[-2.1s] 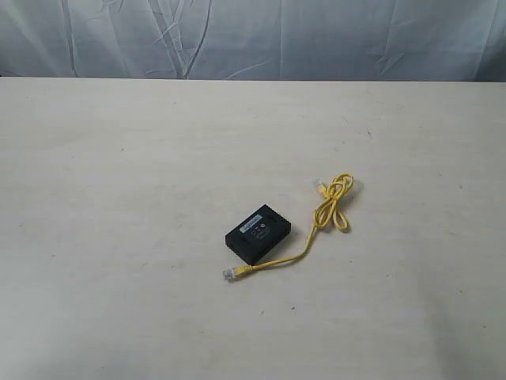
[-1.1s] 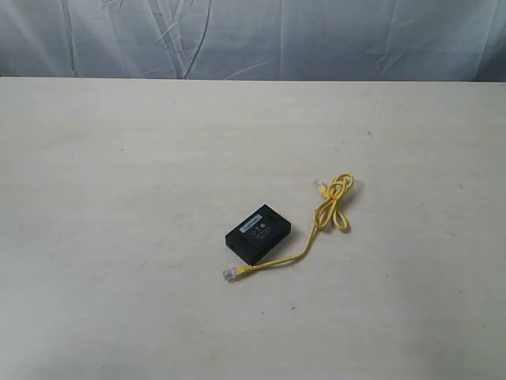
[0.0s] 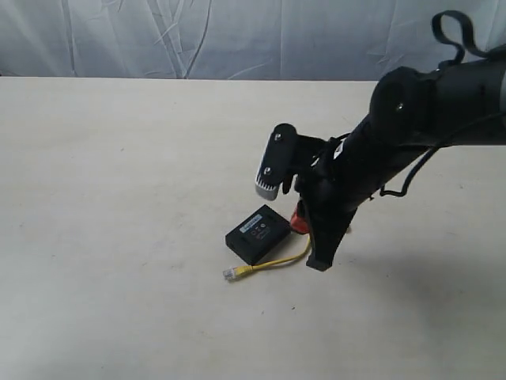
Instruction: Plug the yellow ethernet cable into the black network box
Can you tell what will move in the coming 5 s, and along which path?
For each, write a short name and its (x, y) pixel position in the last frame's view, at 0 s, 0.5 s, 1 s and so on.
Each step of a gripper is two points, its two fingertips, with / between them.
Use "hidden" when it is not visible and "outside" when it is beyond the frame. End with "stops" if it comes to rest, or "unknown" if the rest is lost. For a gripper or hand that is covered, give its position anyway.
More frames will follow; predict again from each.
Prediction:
yellow ethernet cable: (315, 224) (315, 224) (315, 224) (316, 225) (324, 222) (357, 233) (392, 258) (390, 266) (395, 273) stops
robot's left gripper: outside outside outside outside outside outside outside outside outside outside (26, 163)/(26, 163)
robot's right gripper: (295, 229)/(295, 229) (278, 267)/(278, 267) (278, 267)/(276, 256) (279, 275)/(276, 249) (277, 254)/(277, 252) (332, 220)/(332, 218) (327, 263)/(328, 261) (322, 275)/(323, 273) (326, 283)/(327, 281) (325, 281)/(326, 280) (323, 279)/(324, 277)

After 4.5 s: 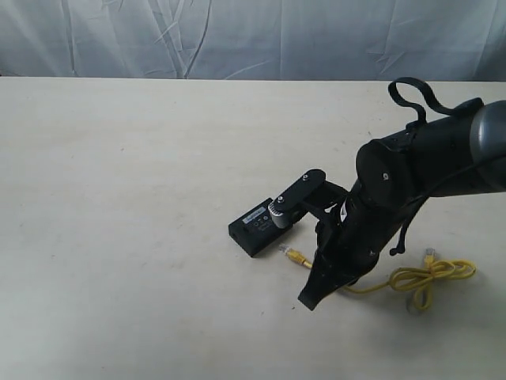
yellow ethernet cable: (397, 276) (396, 276) (410, 274) (386, 266) (372, 265) (378, 265) (383, 258) (372, 249) (365, 245) (361, 250) (360, 252)
black network box: (261, 227) (261, 227) (261, 227) (245, 227) (236, 226) stops
robot's left gripper: outside (26, 163)/(26, 163) (164, 204)/(165, 204) (166, 203)/(167, 203) (168, 206)/(168, 206) (173, 195)/(173, 196) (183, 211)/(183, 211) (184, 225)/(184, 225) (195, 216)/(196, 216) (210, 214)/(210, 214) (213, 214)/(213, 215)
robot's right gripper: (325, 281)/(326, 280) (323, 279)/(324, 277) (336, 271)/(338, 269) (312, 260)/(313, 258) (301, 268)/(302, 266) (311, 275)/(312, 272) (316, 262)/(317, 260) (307, 259)/(308, 257) (305, 258)/(306, 256) (299, 270)/(300, 268) (297, 273)/(297, 271)

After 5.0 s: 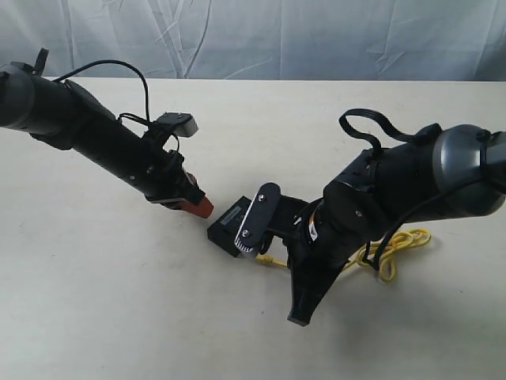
yellow ethernet cable: (360, 252) (363, 252) (367, 252) (369, 253) (374, 253) (374, 253) (374, 253) (374, 253) (373, 253) (372, 253) (382, 264)
black network box: (237, 226) (239, 229) (241, 232) (243, 234) (244, 235) (241, 237) stops
robot's left gripper: (213, 214)/(213, 215) (217, 206)/(217, 206) (233, 226)/(233, 226) (233, 227)/(234, 227) stops
robot's right gripper: (297, 273)/(297, 271) (302, 270)/(302, 267) (306, 271)/(307, 269) (309, 273)/(310, 270) (311, 269)/(312, 267) (310, 269)/(311, 267) (310, 269)/(311, 267) (310, 269)/(311, 267) (309, 269)/(310, 266) (310, 269)/(311, 266) (321, 288)/(327, 272)

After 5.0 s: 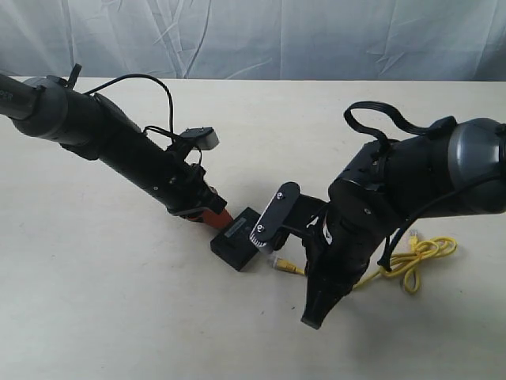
yellow ethernet cable: (382, 264) (382, 265) (380, 266) (379, 264) (380, 253) (369, 253) (369, 254) (369, 254) (369, 254) (367, 253) (365, 254)
robot's right gripper: (321, 288)/(327, 272) (309, 277)/(320, 255) (302, 290)/(312, 270) (307, 281)/(308, 279) (303, 271)/(304, 269) (297, 271)/(298, 269) (298, 275)/(299, 273) (298, 275)/(299, 273) (297, 272)/(298, 270) (295, 274)/(296, 272) (294, 275)/(294, 273)

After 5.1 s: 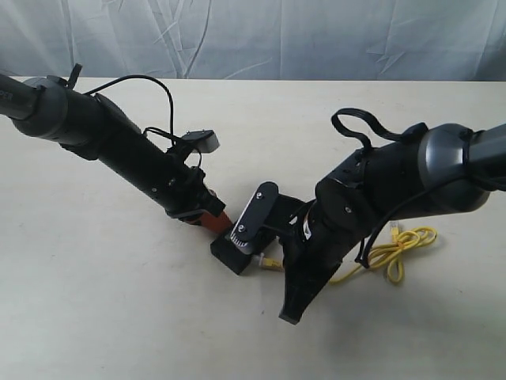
yellow ethernet cable: (364, 254) (364, 254) (367, 260) (369, 267) stops
robot's left gripper: (232, 235)/(232, 235) (232, 235)/(232, 235) (232, 235)/(232, 235) (231, 236)/(231, 236) (229, 234)/(229, 234) (229, 234)/(229, 234) (230, 234)/(230, 234) (222, 228)/(222, 228) (108, 126)/(109, 126) outside outside
robot's right gripper: (294, 276)/(295, 274) (293, 276)/(294, 274) (293, 275)/(294, 274) (289, 271)/(291, 270) (285, 267)/(287, 265) (285, 266)/(286, 265) (270, 263)/(283, 247) (270, 254)/(289, 233) (331, 181)/(331, 180) (447, 115)/(448, 115) outside

